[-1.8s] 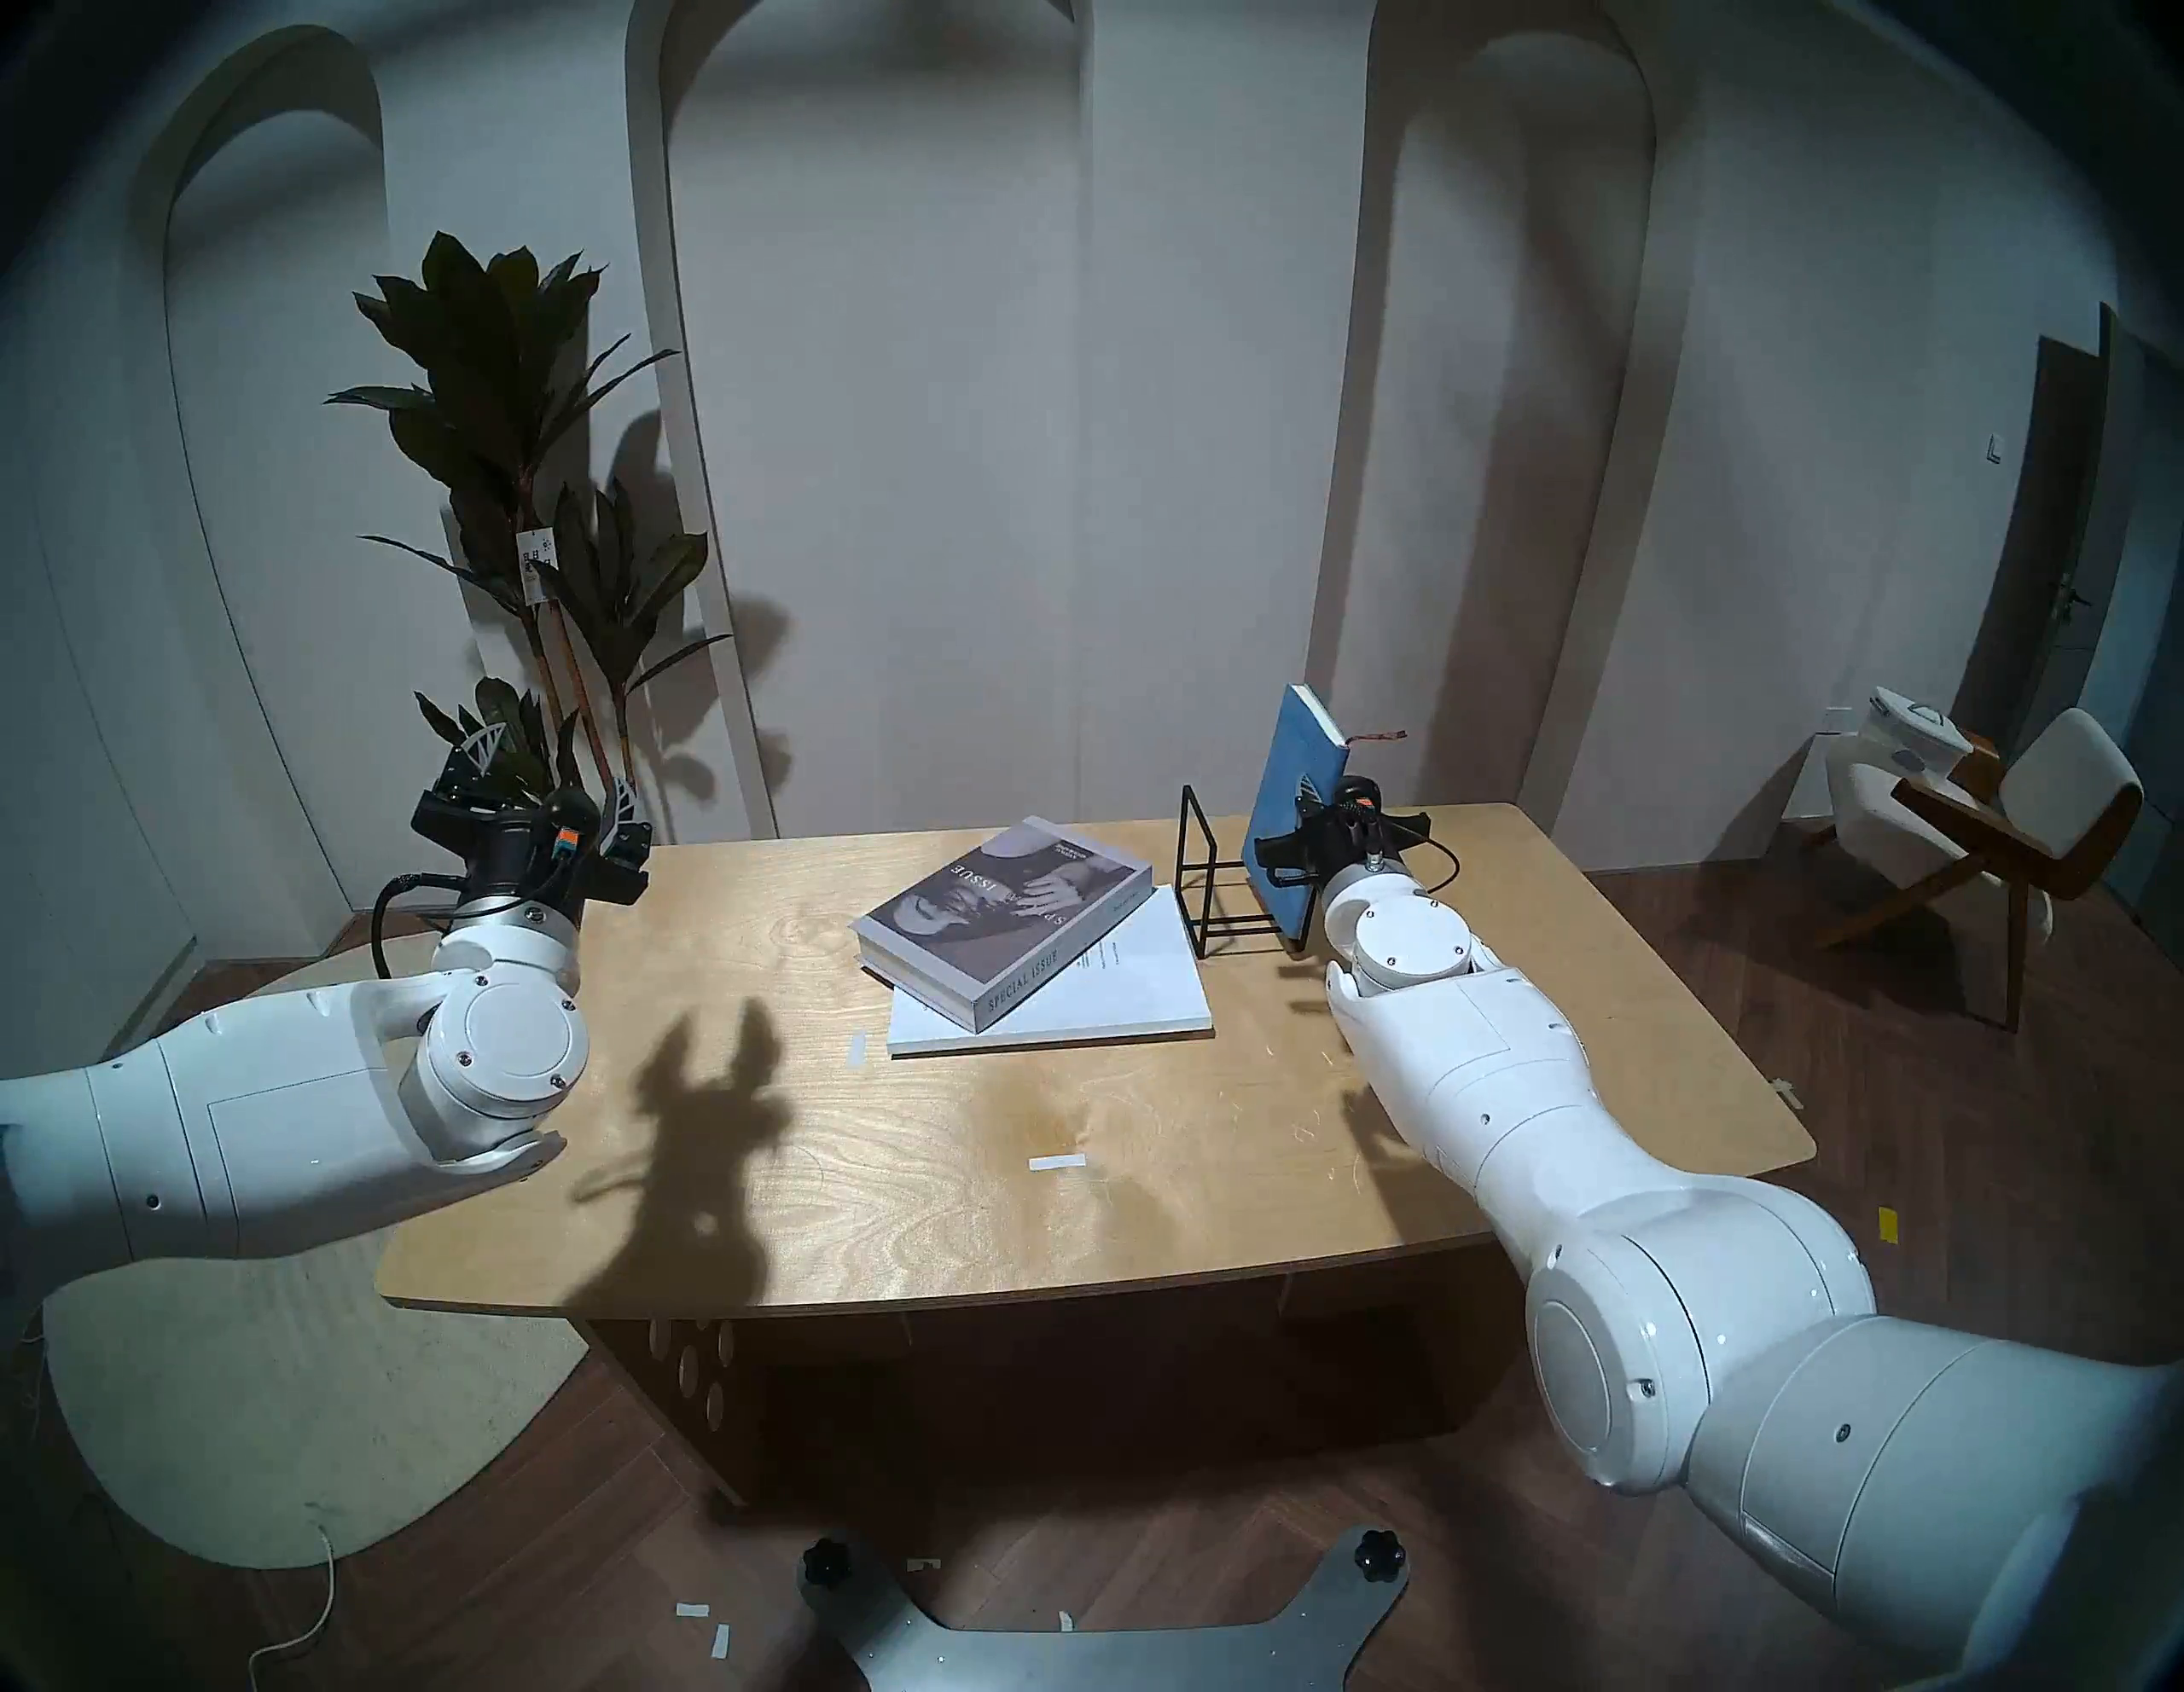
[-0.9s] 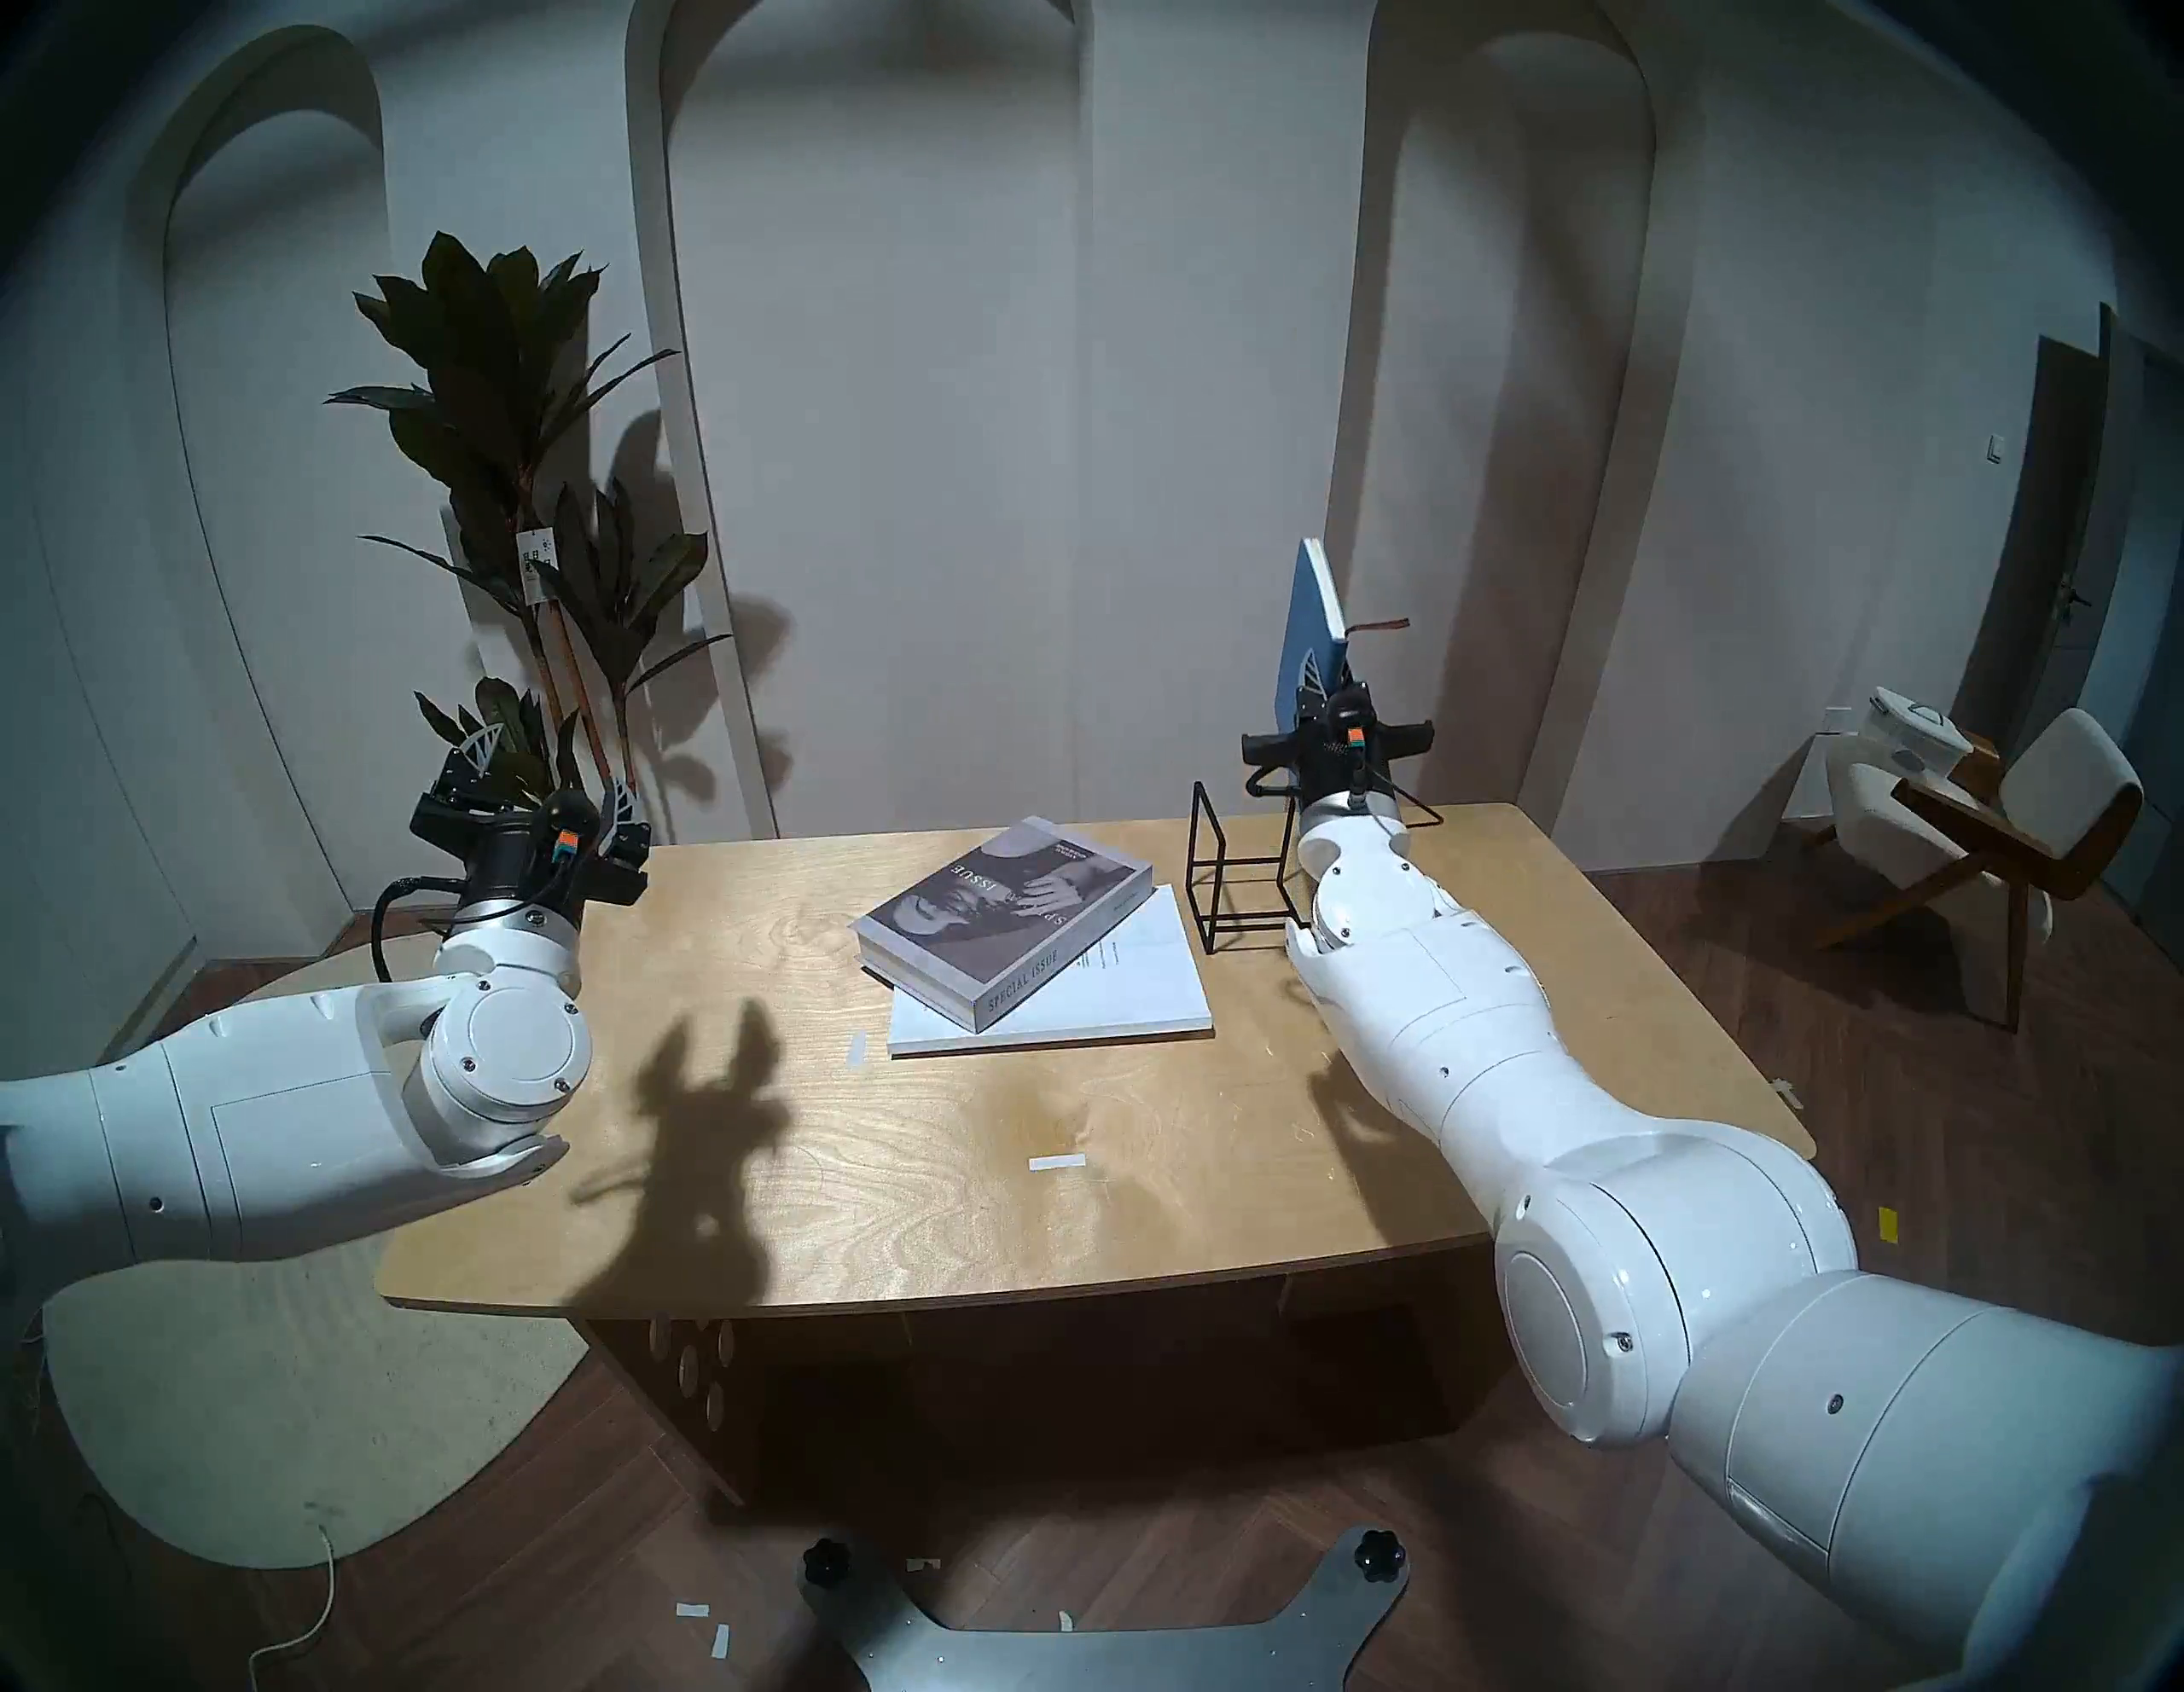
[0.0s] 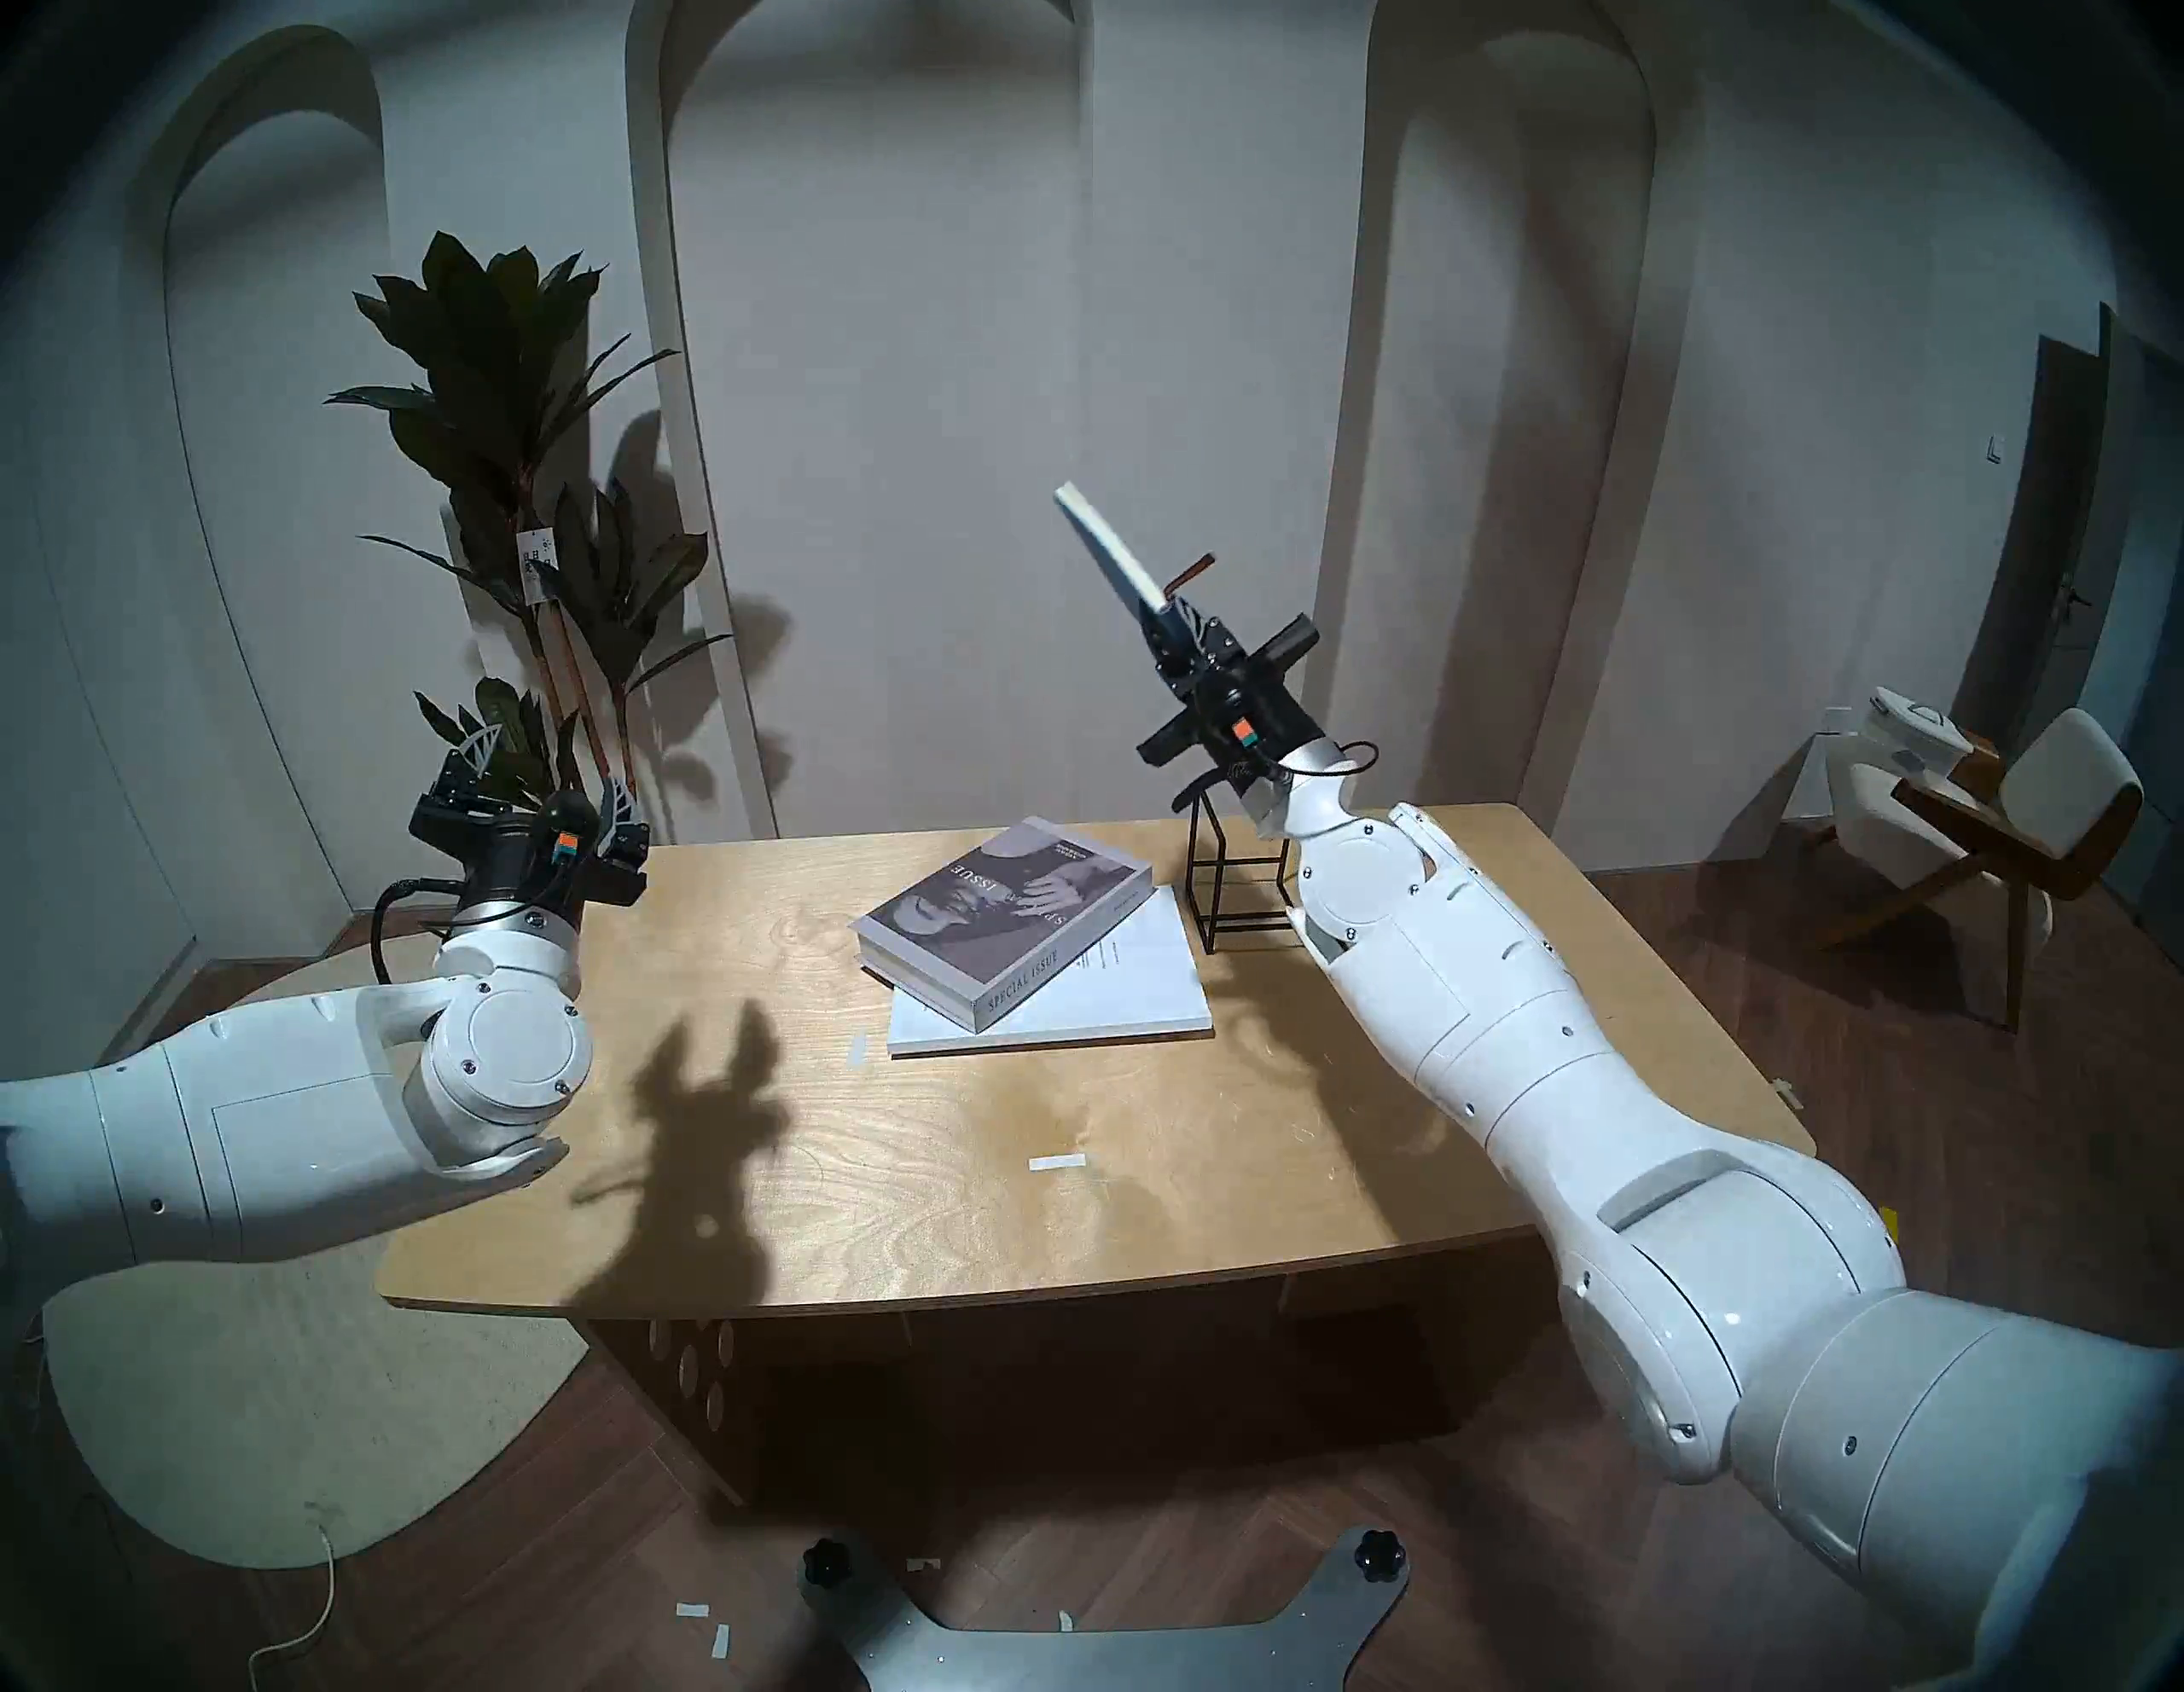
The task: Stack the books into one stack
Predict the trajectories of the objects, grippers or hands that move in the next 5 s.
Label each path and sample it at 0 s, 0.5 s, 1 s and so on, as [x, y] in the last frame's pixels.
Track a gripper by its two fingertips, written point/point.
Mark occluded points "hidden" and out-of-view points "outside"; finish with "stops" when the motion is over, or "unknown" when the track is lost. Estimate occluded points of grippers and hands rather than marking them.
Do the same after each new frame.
blue book: [1130, 573] [1095, 682] [1083, 743] [1070, 804] [1048, 851] [1027, 879] [1018, 891] [1022, 895] [1031, 897] [1041, 900] [1020, 909]
robot's right gripper: [1154, 581]/[1143, 590] [1115, 675]/[1110, 688] [1071, 769]/[1068, 781] [1037, 812]/[1036, 823] [1006, 843]/[1006, 854] [975, 868]/[975, 879] [1003, 845]/[983, 924] [1017, 887]/[966, 947] [1005, 914]/[938, 947] [1063, 908]/[990, 925] [1019, 912]/[953, 951]

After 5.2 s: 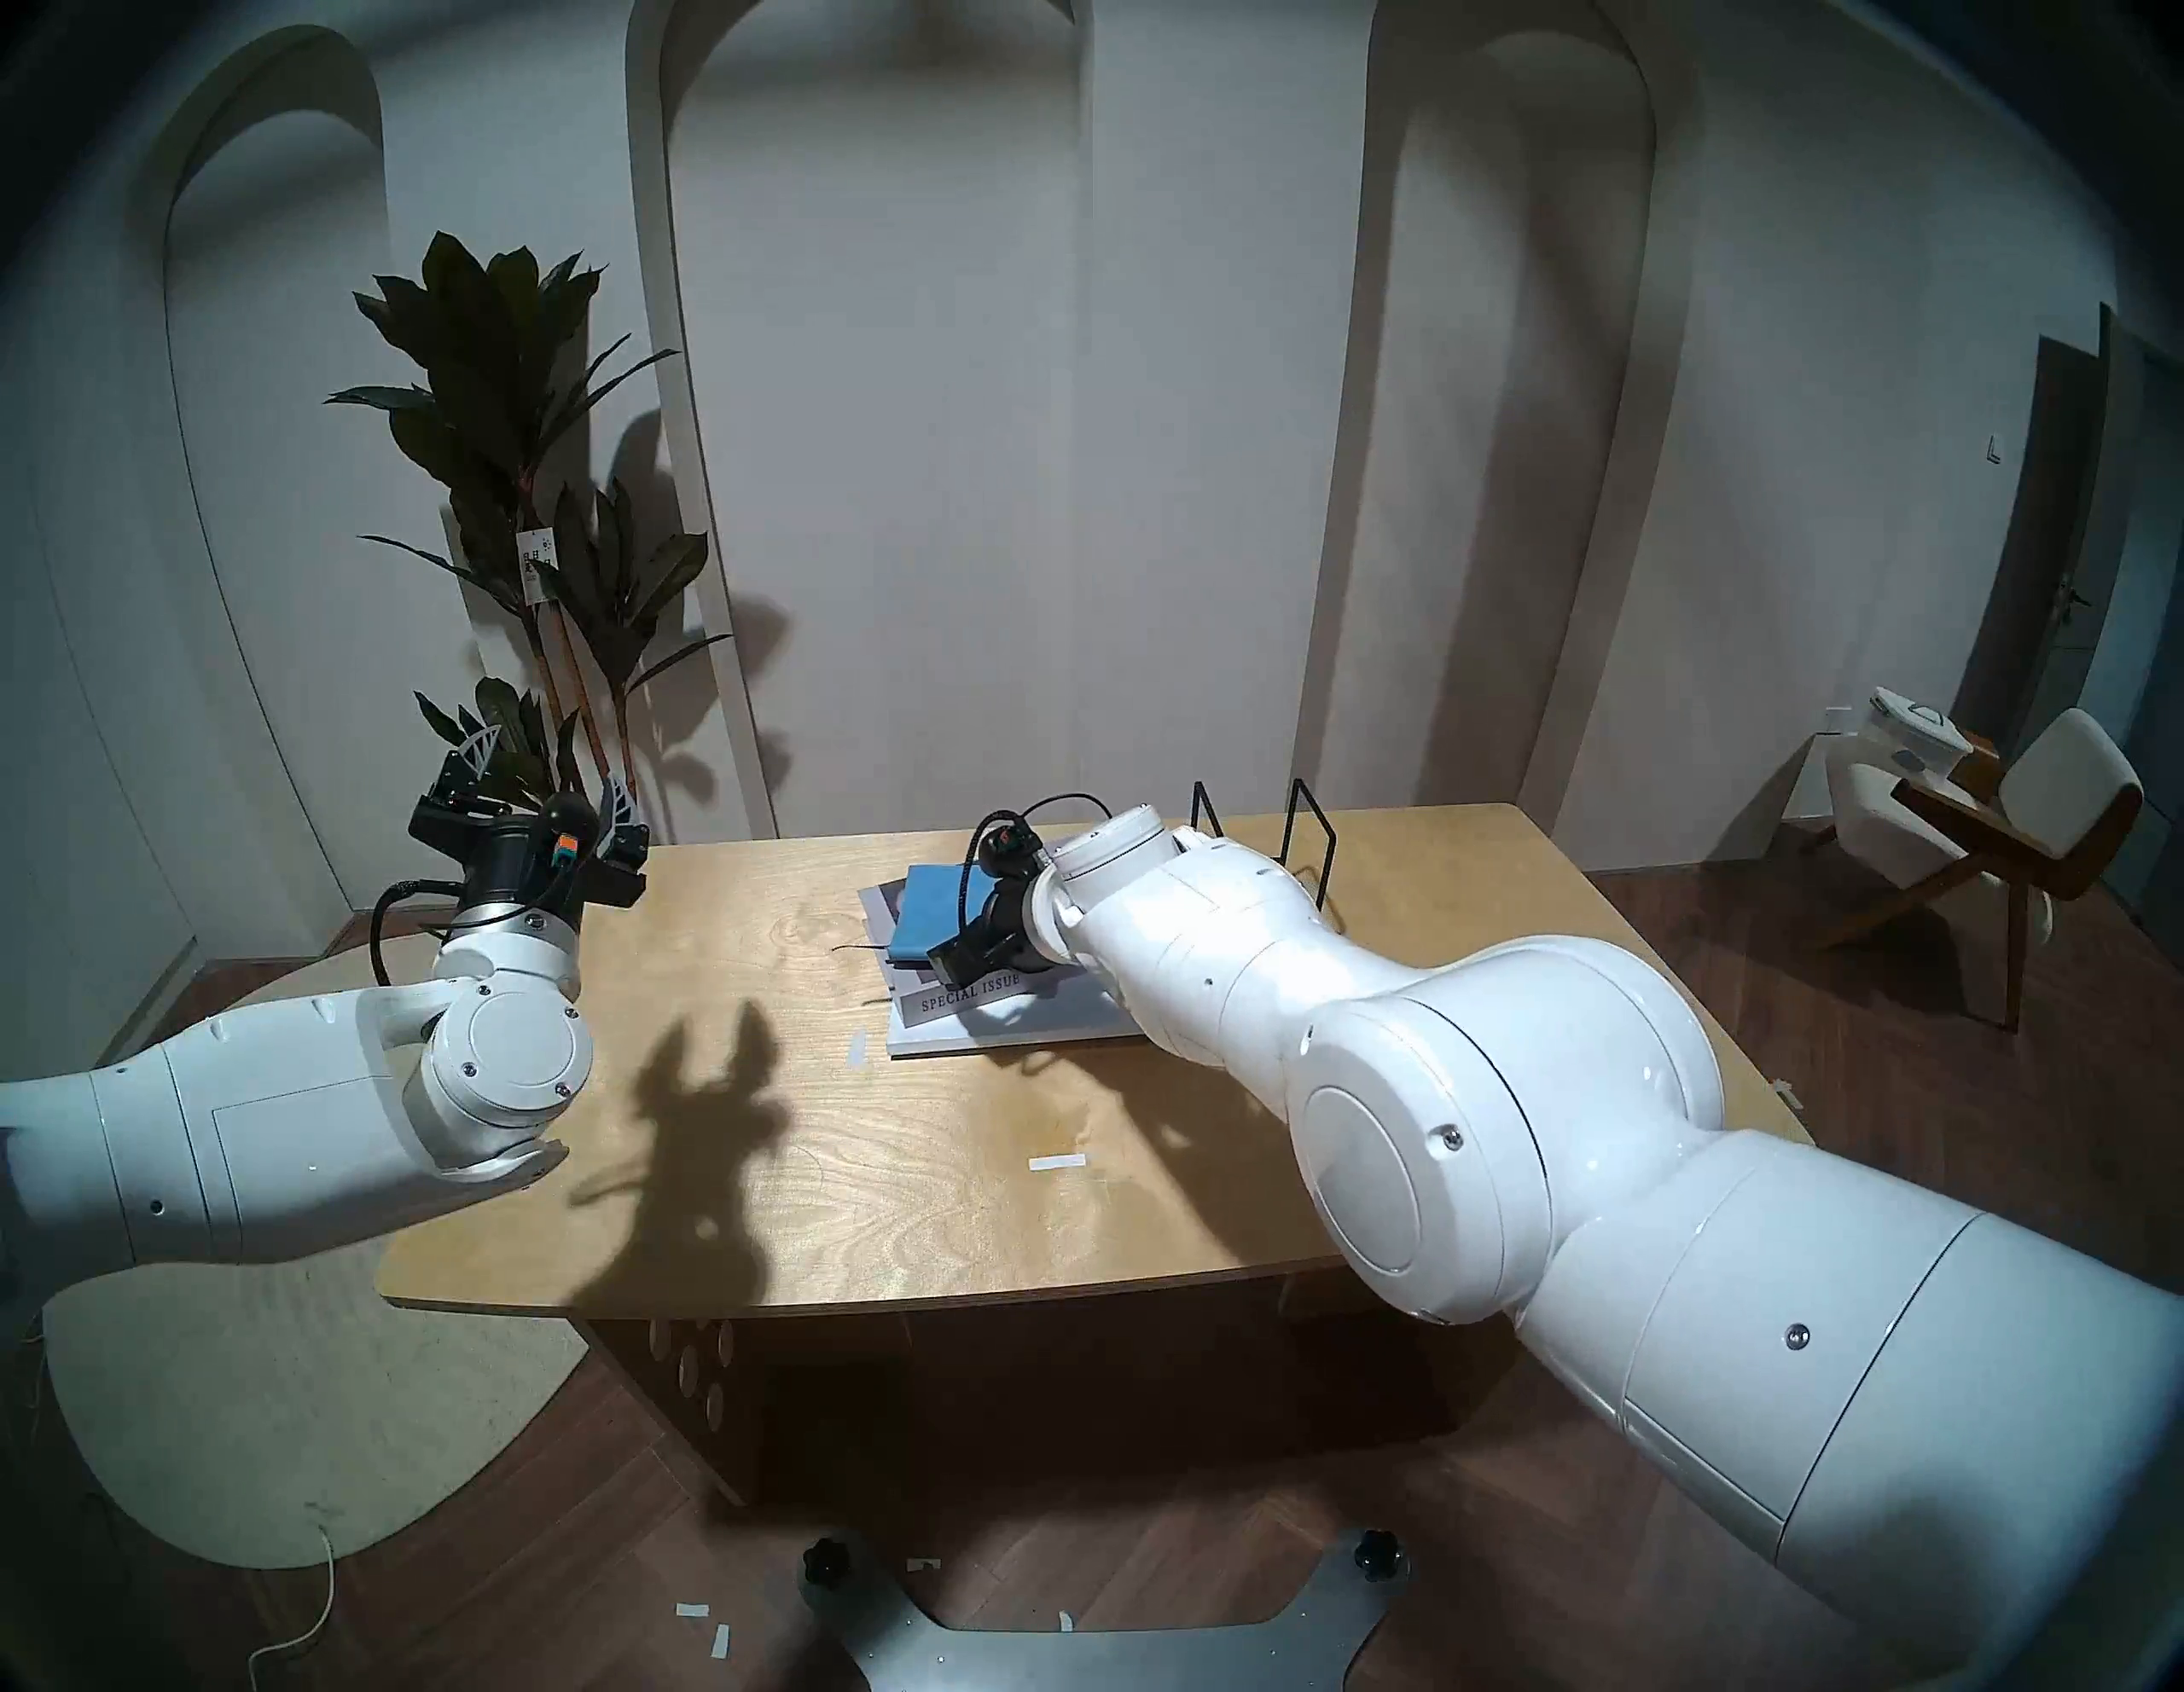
robot's left gripper: [501, 733]/[606, 778] [501, 733]/[606, 778] [501, 734]/[606, 779] [502, 737]/[607, 782] [504, 743]/[608, 789] [507, 752]/[610, 797] [509, 759]/[612, 805] [512, 767]/[614, 813] stops
robot's right gripper: [1000, 918]/[933, 958] [999, 914]/[928, 949] [984, 921]/[912, 947] [1052, 785]/[981, 817] [1119, 685]/[1047, 719] [1186, 598]/[1110, 631] [1257, 602]/[1179, 630] [1253, 608]/[1173, 631] [1307, 628]/[1227, 645] [1431, 686]/[1349, 694] [1544, 680]/[1460, 682]

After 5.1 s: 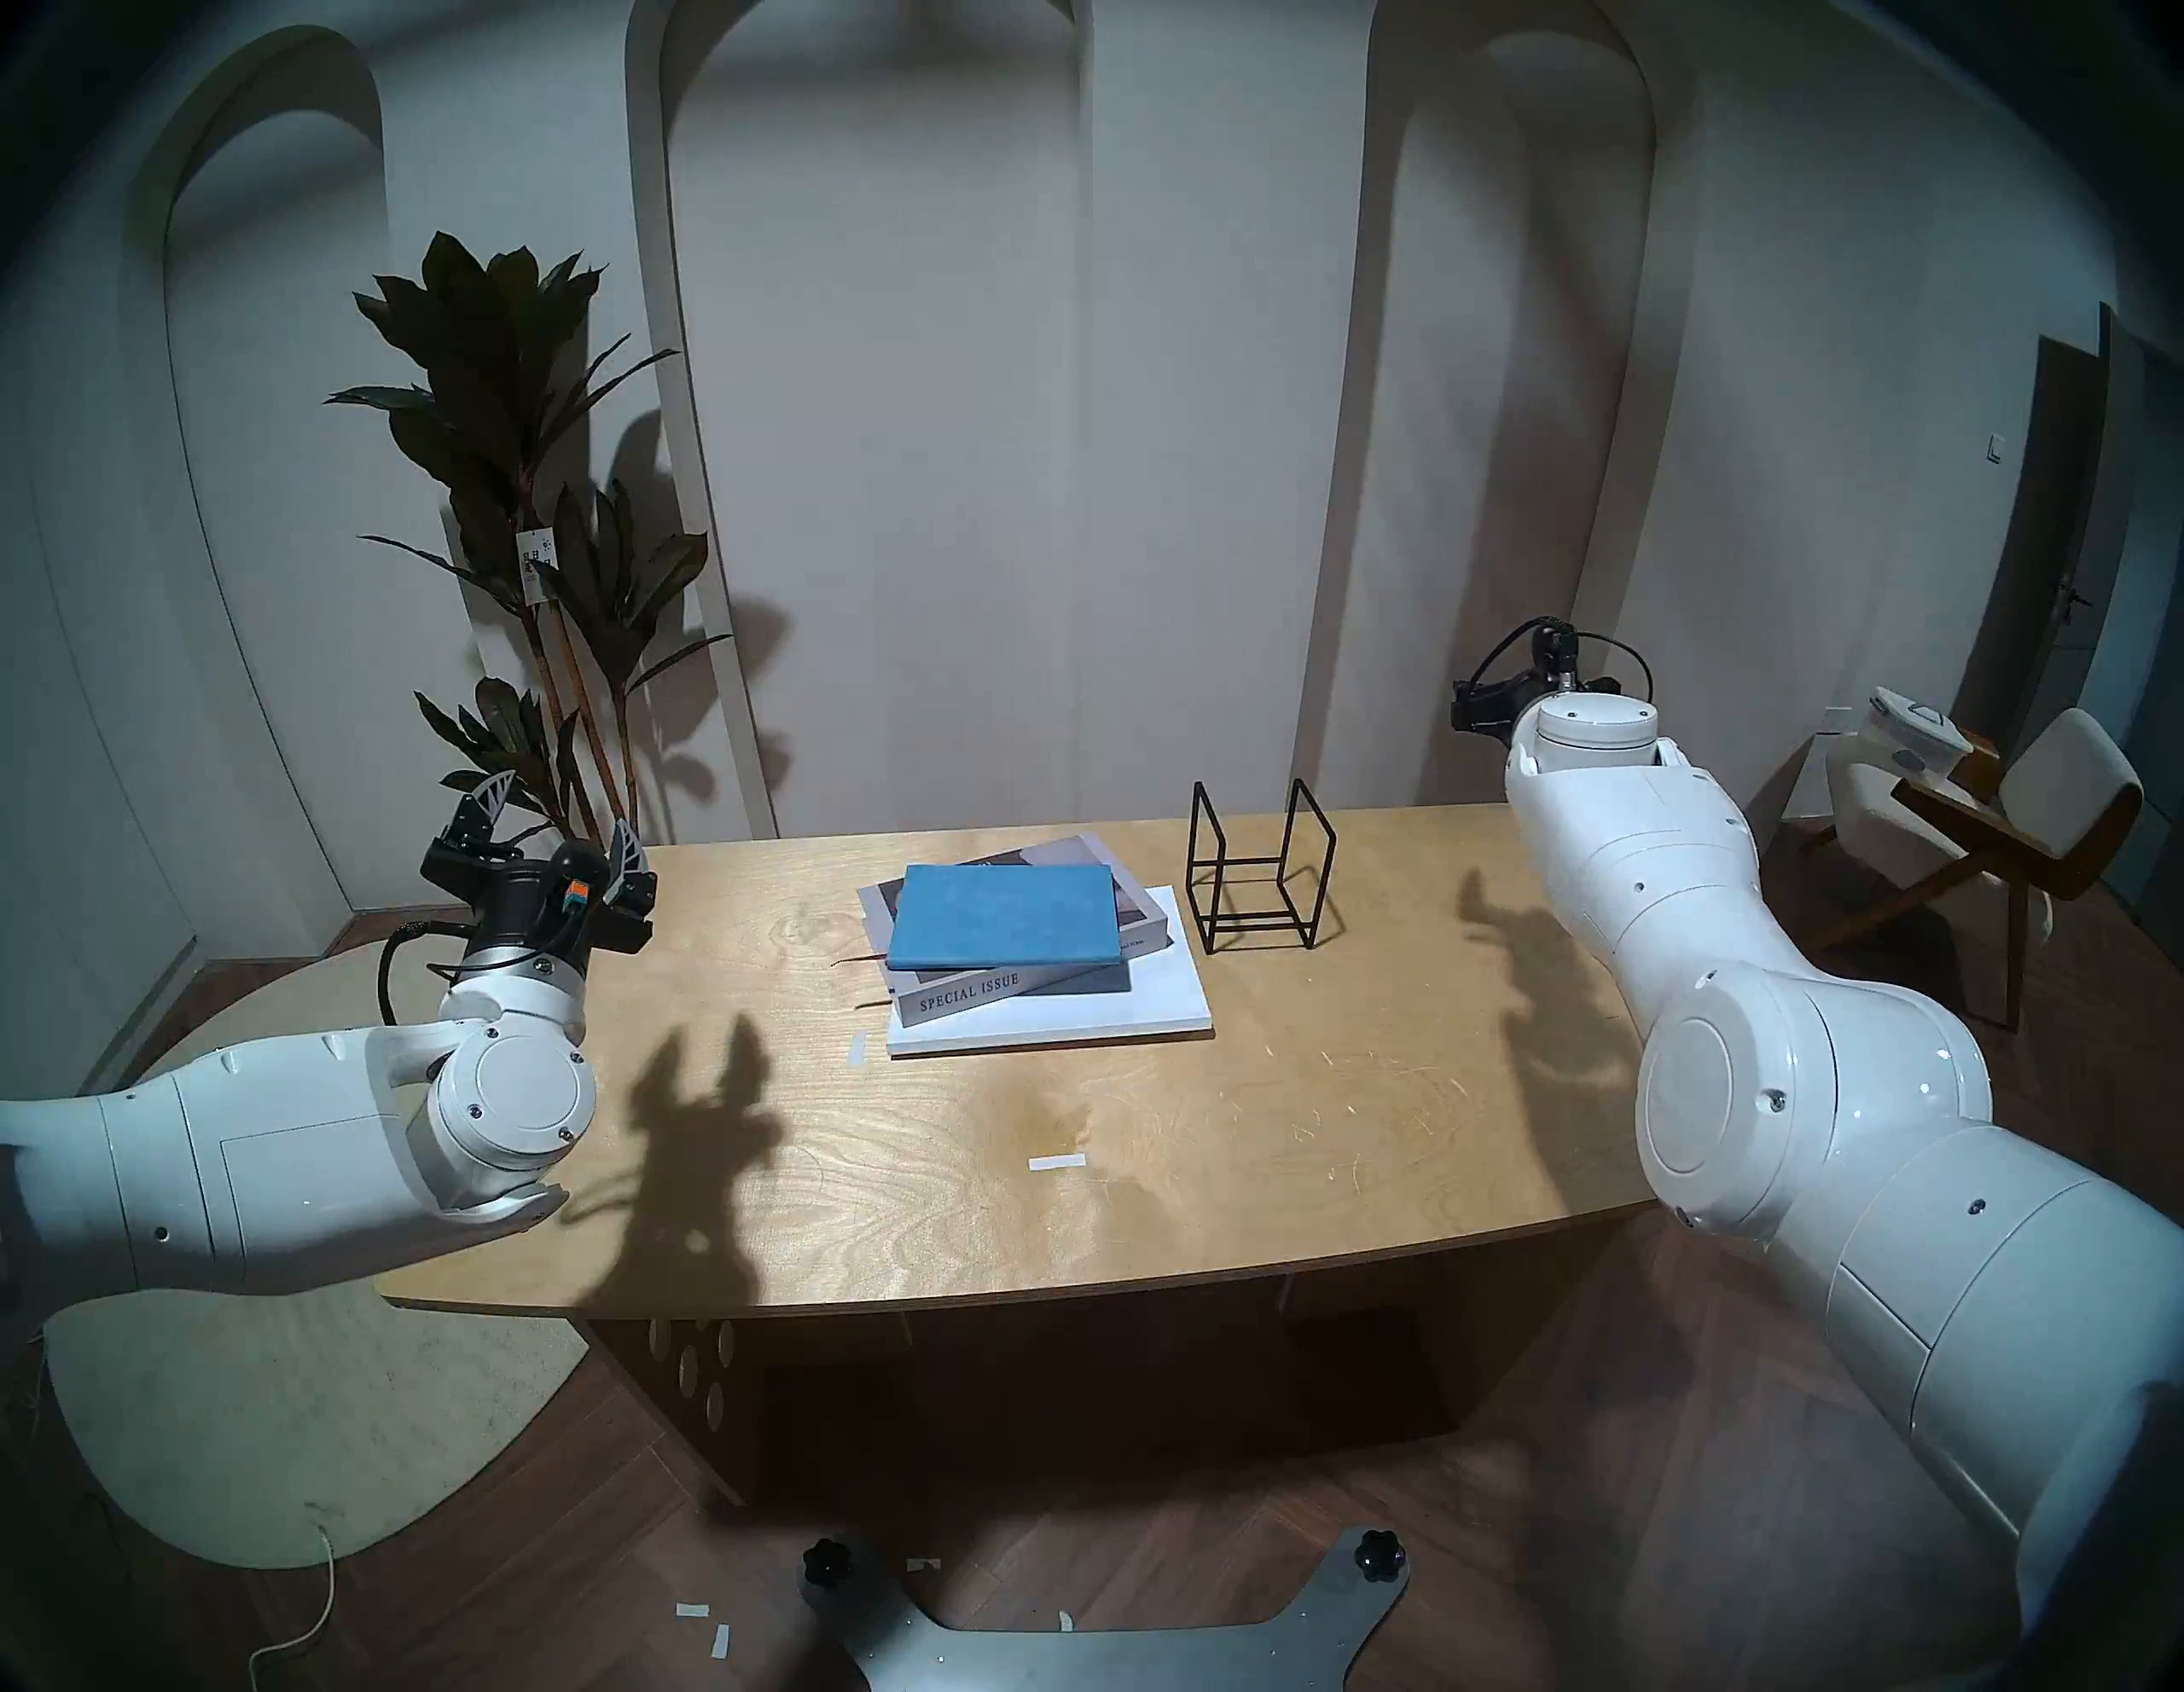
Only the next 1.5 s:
robot's right gripper: [1561, 680]/[1476, 680] [1599, 664]/[1513, 662] stops

